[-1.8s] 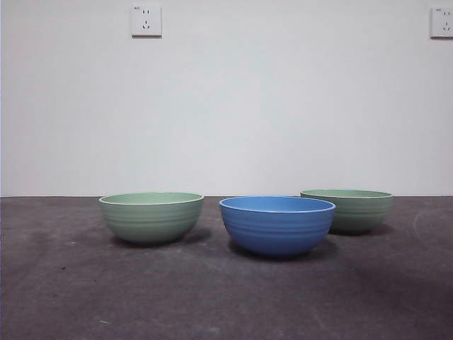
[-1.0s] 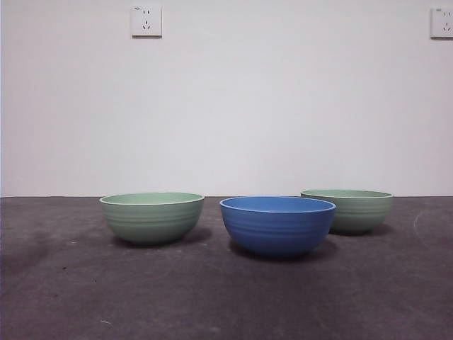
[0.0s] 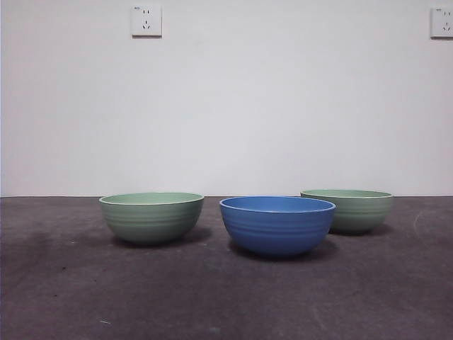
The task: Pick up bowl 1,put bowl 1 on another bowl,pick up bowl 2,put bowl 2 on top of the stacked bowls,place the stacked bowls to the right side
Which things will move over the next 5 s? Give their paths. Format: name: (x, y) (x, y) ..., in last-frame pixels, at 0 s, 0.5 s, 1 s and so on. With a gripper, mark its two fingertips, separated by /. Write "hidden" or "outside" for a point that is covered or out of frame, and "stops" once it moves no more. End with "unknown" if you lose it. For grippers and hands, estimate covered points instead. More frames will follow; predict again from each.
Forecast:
green bowl: (347, 211) (347, 211) (347, 211) (346, 208) (327, 154) (298, 157) (276, 202) (278, 205) stops
left gripper: outside outside outside outside outside outside outside (47, 30)/(4, 82) (108, 128)/(58, 158) (128, 193)/(79, 209) (118, 204)/(89, 211)
right gripper: outside (418, 38)/(452, 63) (363, 167)/(425, 190) (372, 198)/(389, 212) (360, 152)/(372, 163) (337, 158)/(346, 163) (306, 194)/(323, 196) (296, 134)/(321, 141) (351, 35)/(378, 48) (380, 11)/(408, 26) (383, 10)/(411, 25)

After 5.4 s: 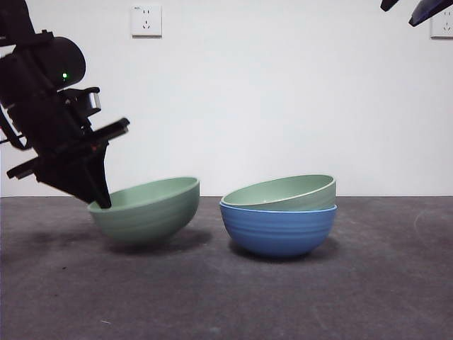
green bowl: (279, 205) (279, 205) (279, 206) (279, 207) (279, 207) (279, 208) (278, 211) (276, 203) (299, 172) (370, 180) (372, 205)
green bowl: (146, 210) (232, 110) (271, 164) (277, 194) (277, 194) (277, 195) (277, 198) (275, 189) (299, 159) (368, 167) (371, 193)
blue bowl: (278, 227) (278, 227) (278, 227) (278, 227) (278, 227) (278, 227) (277, 227) (276, 218) (300, 188) (370, 194) (372, 219)
left gripper: (107, 208)/(97, 207) (189, 113)/(181, 115) (228, 162)/(219, 162) (231, 171)/(217, 176) (214, 98)/(184, 114) outside outside outside outside outside outside
right gripper: (384, 10)/(411, 25) (384, 10)/(411, 25) (384, 11)/(413, 25) (380, 9)/(416, 28) (363, 4)/(428, 38) (308, 127)/(377, 151) (302, 208)/(358, 232) (311, 196)/(331, 207) (336, 166)/(355, 175) (404, 174)/(422, 183) (403, 199)/(426, 211)

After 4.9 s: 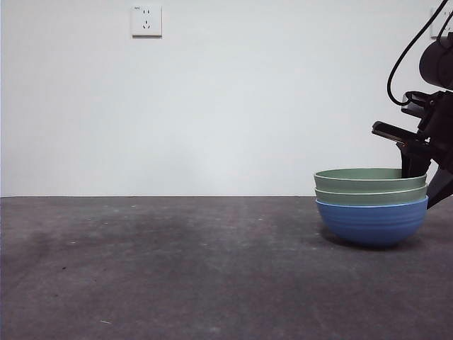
right gripper: (406, 200)/(425, 210) (389, 194)/(433, 214) (396, 107)/(452, 130) outside outside outside outside outside outside outside outside

